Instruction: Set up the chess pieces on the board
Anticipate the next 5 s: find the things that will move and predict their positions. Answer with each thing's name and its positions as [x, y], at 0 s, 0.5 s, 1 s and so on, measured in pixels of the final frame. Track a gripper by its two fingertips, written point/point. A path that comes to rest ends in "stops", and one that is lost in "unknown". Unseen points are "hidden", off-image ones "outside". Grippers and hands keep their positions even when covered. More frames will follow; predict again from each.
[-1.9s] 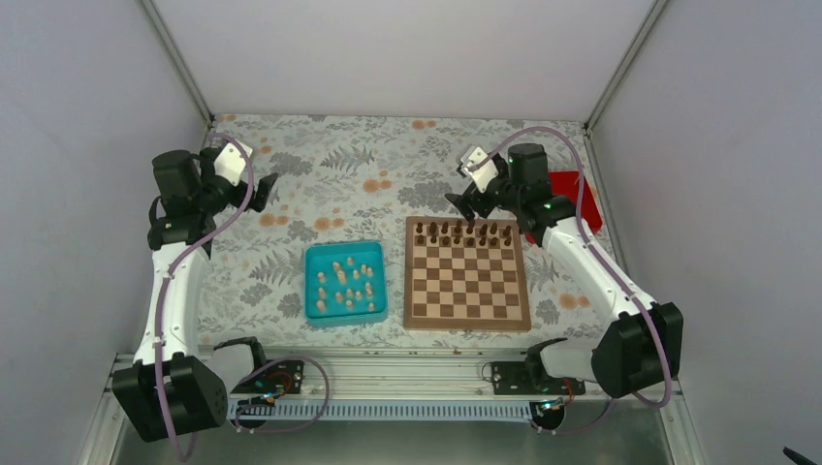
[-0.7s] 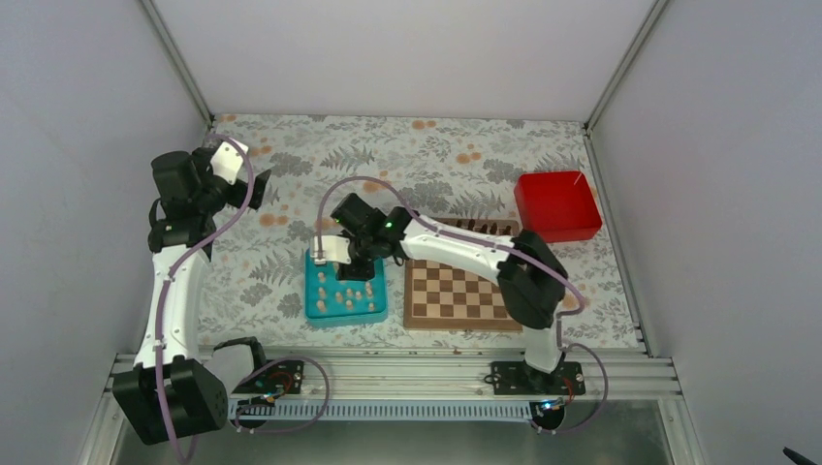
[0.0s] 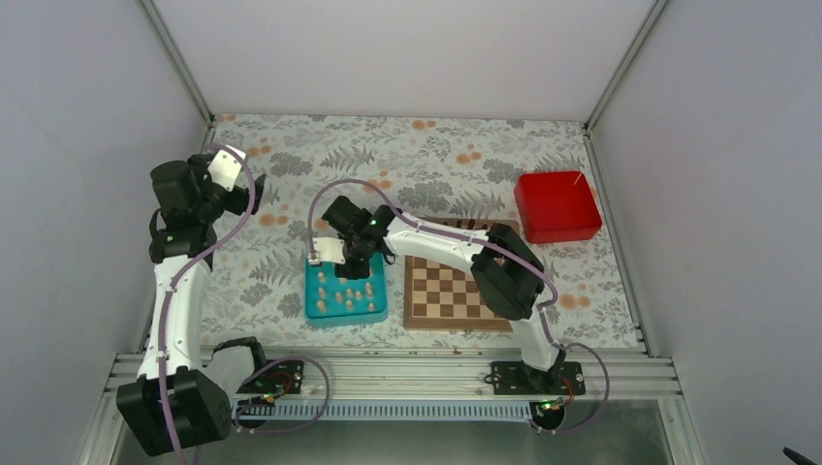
robot's right gripper: [339, 275]/[338, 263] [341, 280]/[341, 270] [345, 272]/[345, 268] [436, 251]/[437, 247] [468, 293]/[469, 289] [473, 303]/[474, 299] [474, 305]/[475, 301] [473, 307]/[474, 302] [474, 312]/[476, 298] [435, 266]/[437, 246] [352, 259]/[352, 242]

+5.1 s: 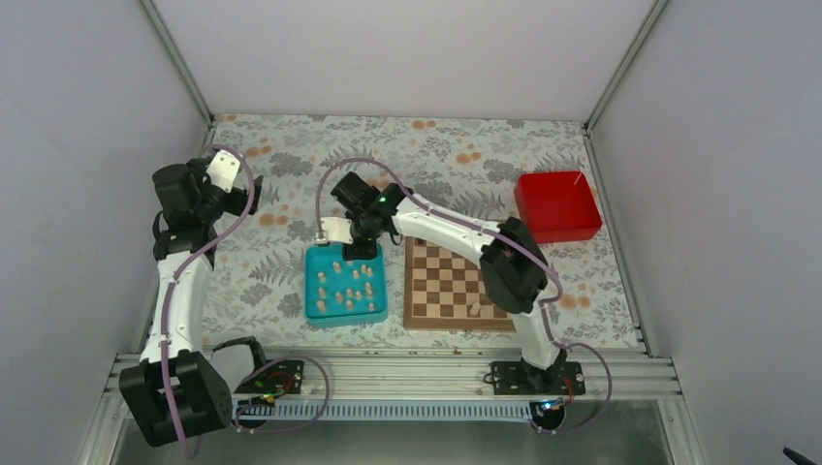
light wooden chess knight: [337, 266] hidden hidden hidden hidden hidden hidden hidden hidden hidden [433, 310]
robot's right gripper: [345, 259]/[344, 242] [330, 268]/[329, 254] [332, 271]/[332, 256] [336, 271]/[335, 260] [339, 268]/[339, 265] [399, 253]/[399, 250] [429, 293]/[429, 290] [432, 306]/[432, 303] [431, 308]/[431, 305] [432, 311]/[432, 302] [401, 281]/[401, 264]

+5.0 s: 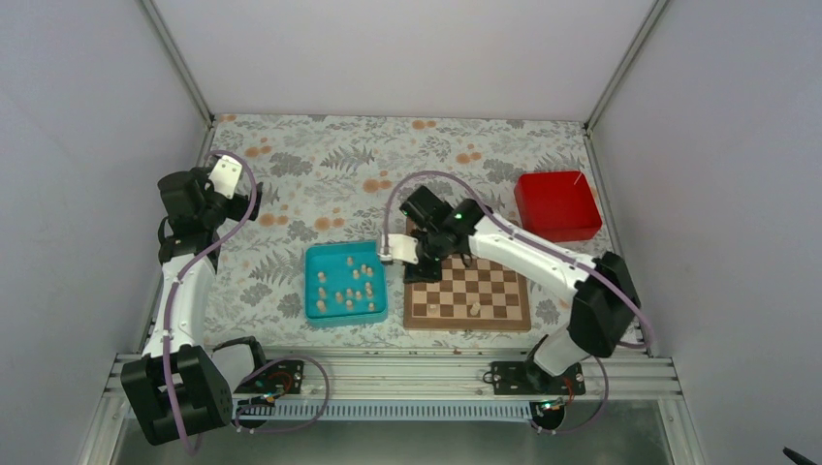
robot's right gripper: [405, 282]/[405, 265] [340, 284]/[337, 268] [324, 308]/[320, 294] [321, 312]/[316, 300] [320, 310]/[318, 306] [323, 293]/[322, 289] [404, 268]/[404, 263] [442, 286]/[442, 282] [457, 306]/[457, 302] stops

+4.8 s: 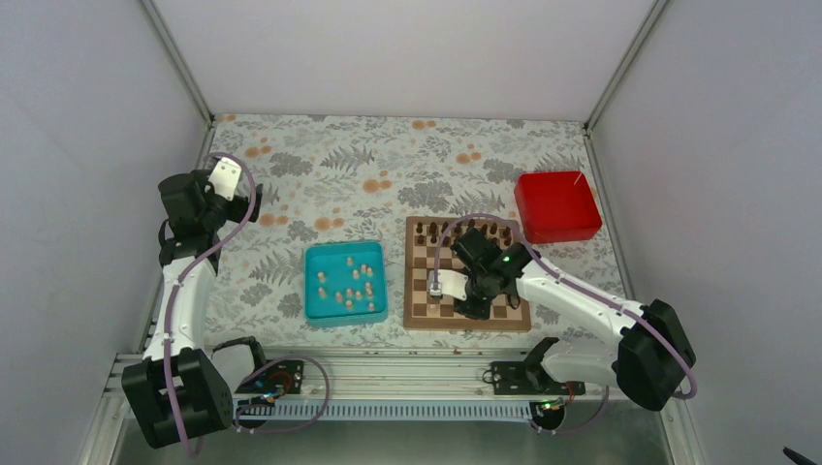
robot's right gripper: [457, 309]/[457, 305] [459, 305]/[460, 295] [441, 283]/[444, 268] [370, 261]/[369, 243] [332, 291]/[329, 276] [323, 299]/[319, 284] [323, 303]/[319, 291] [322, 299]/[321, 295] [355, 259]/[354, 254] [427, 284]/[427, 280] [446, 306]/[446, 302]

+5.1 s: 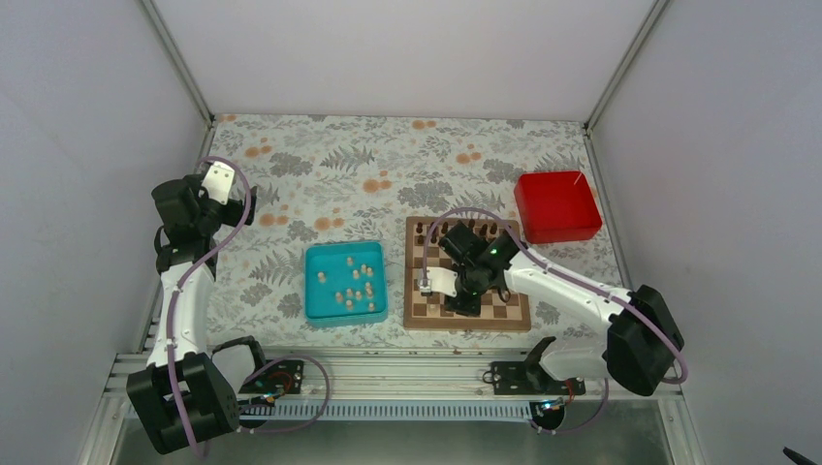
robot's right gripper: [447, 308]/[448, 304] [443, 306]/[444, 302] [446, 310]/[446, 306] [445, 309]/[446, 297] [383, 259]/[383, 241] [331, 270]/[329, 254] [321, 276]/[319, 259] [323, 286]/[321, 273] [325, 282]/[324, 278] [391, 255]/[391, 250] [425, 290]/[425, 286]

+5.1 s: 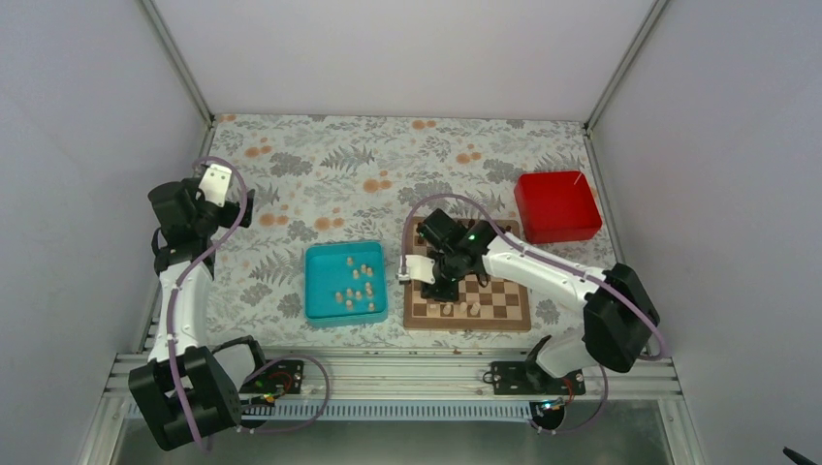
robot's right gripper: [423, 296]/[423, 292] [418, 309]/[418, 305] [419, 311]/[419, 307] [418, 311]/[417, 307] [418, 311]/[418, 300] [378, 275]/[377, 259] [342, 288]/[339, 273] [344, 300]/[341, 286] [337, 298]/[335, 292] [337, 295]/[336, 292] [394, 245]/[394, 241]

